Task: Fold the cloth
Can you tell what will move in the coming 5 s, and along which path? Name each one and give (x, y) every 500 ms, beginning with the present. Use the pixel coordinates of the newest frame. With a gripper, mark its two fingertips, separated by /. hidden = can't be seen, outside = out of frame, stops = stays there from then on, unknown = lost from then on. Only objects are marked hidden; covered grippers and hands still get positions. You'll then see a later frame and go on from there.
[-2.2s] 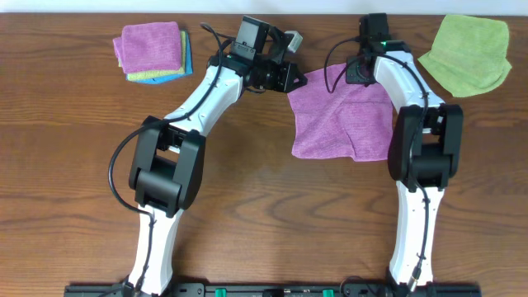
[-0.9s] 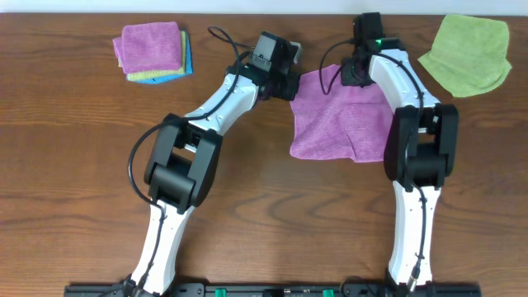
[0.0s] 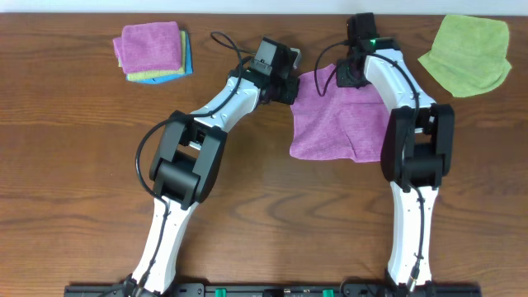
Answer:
purple cloth: (342, 113) (338, 113) (331, 113) (326, 112) stops
robot's left gripper: (295, 90)/(296, 90) (293, 91)/(294, 92) (277, 83)/(277, 83) (268, 70)/(268, 70) (275, 62)/(276, 62) (281, 80)/(282, 80) (269, 86)/(270, 86) (246, 131)/(246, 131) (255, 145)/(255, 146) (265, 149)/(266, 150) (267, 145)/(267, 145)
robot's right gripper: (352, 82)/(352, 82) (346, 84)/(346, 84) (347, 85)/(347, 85) (347, 84)/(347, 84) (352, 61)/(352, 61) (366, 61)/(366, 61) (373, 61)/(373, 61) (397, 111)/(397, 111) (371, 149)/(371, 149) (365, 150)/(365, 150) (372, 146)/(372, 146)

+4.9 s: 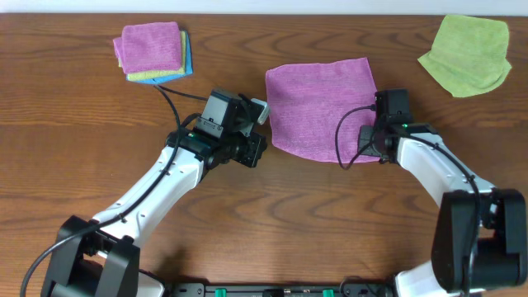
purple cloth: (324, 111) (324, 113) (324, 121) stops
robot's left gripper: (266, 146)/(267, 146) (267, 145)/(267, 145) (264, 143)/(264, 143) (259, 138)/(260, 138) (252, 129)/(265, 131) (258, 132)/(279, 135) (264, 134)/(282, 135) (265, 128)/(283, 131) (269, 130)/(287, 133) (274, 133)/(290, 136) (283, 146)/(291, 145)
robot's right gripper: (374, 143)/(374, 143) (369, 152)/(369, 152) (356, 169)/(356, 169) stops

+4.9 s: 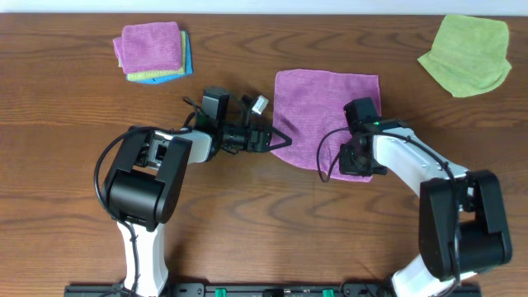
robot's left gripper: (282, 144)/(292, 144) (269, 138)/(274, 134) (265, 120)/(267, 119) (253, 135)/(261, 128) (255, 134)/(260, 130) (258, 167)/(266, 166) (262, 134)/(274, 146) (261, 130)/(275, 138) (273, 139)/(287, 146) (290, 155)/(297, 158) (279, 139)/(285, 142)

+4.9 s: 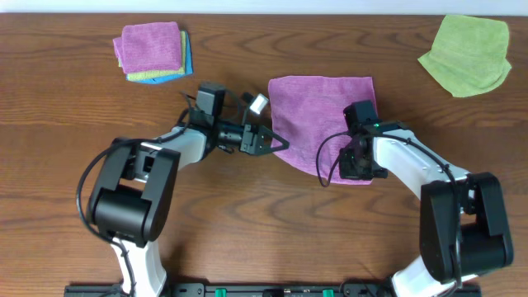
robot's left gripper: (282, 142)/(288, 145) (262, 138)/(267, 137) (260, 138)/(268, 138) (260, 132)/(269, 135) (269, 140)/(279, 139) (254, 124)/(262, 118) (222, 101)/(256, 107) (206, 111)/(243, 124) (232, 118)/(264, 128) (241, 124)/(271, 130) (244, 124)/(276, 128)
robot's right gripper: (356, 174)/(356, 174) (356, 174)/(356, 174) (356, 173)/(356, 173) (346, 141)/(377, 142) (386, 142)/(421, 146) (393, 164)/(439, 172) (399, 156)/(444, 164) (409, 165)/(444, 178) (379, 160)/(406, 172) (366, 155)/(400, 170) (369, 158)/(403, 176)

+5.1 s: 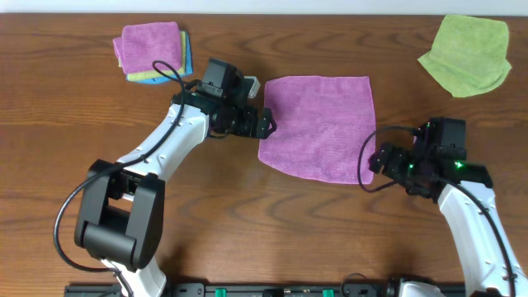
robot's left gripper: (245, 124)/(276, 128) (244, 126)/(269, 128) (253, 131)/(274, 132) (254, 135)/(275, 135) (264, 137)/(284, 136) (268, 138)/(285, 136) (269, 140)/(284, 137) (265, 138)/(280, 135) (267, 141)/(277, 138) (274, 132)/(274, 132) (281, 121)/(281, 121)
robot's right gripper: (372, 158)/(404, 176) (371, 150)/(397, 160) (362, 153)/(385, 163) (361, 152)/(382, 162) (356, 144)/(375, 153) (361, 151)/(375, 159) (360, 150)/(375, 159) (359, 146)/(373, 153) (359, 145)/(373, 153) (367, 152)/(367, 152) (365, 158)/(365, 158)

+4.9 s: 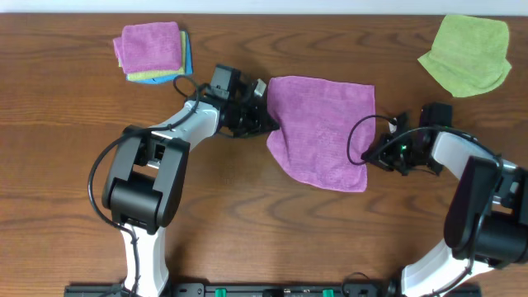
purple cloth: (323, 132) (331, 126) (329, 120) (332, 110) (328, 103) (330, 123) (332, 140) stops
robot's left gripper: (279, 127)/(280, 126) (284, 110)/(285, 110) (284, 110)/(285, 110) (279, 92)/(280, 92) (274, 85)/(275, 85) (268, 126)/(269, 126) (261, 139)/(262, 138) (259, 147)/(259, 147) (248, 147)/(248, 147) (256, 152)/(257, 152) (265, 151)/(269, 151)
robot's right gripper: (364, 158)/(364, 158) (373, 149)/(373, 149) (374, 132)/(374, 132) (378, 117)/(378, 117) (375, 101)/(375, 101) (377, 137)/(377, 137) (376, 150)/(399, 164) (385, 153)/(411, 165) (386, 172)/(412, 184) (374, 192)/(396, 204) (373, 197)/(395, 209)

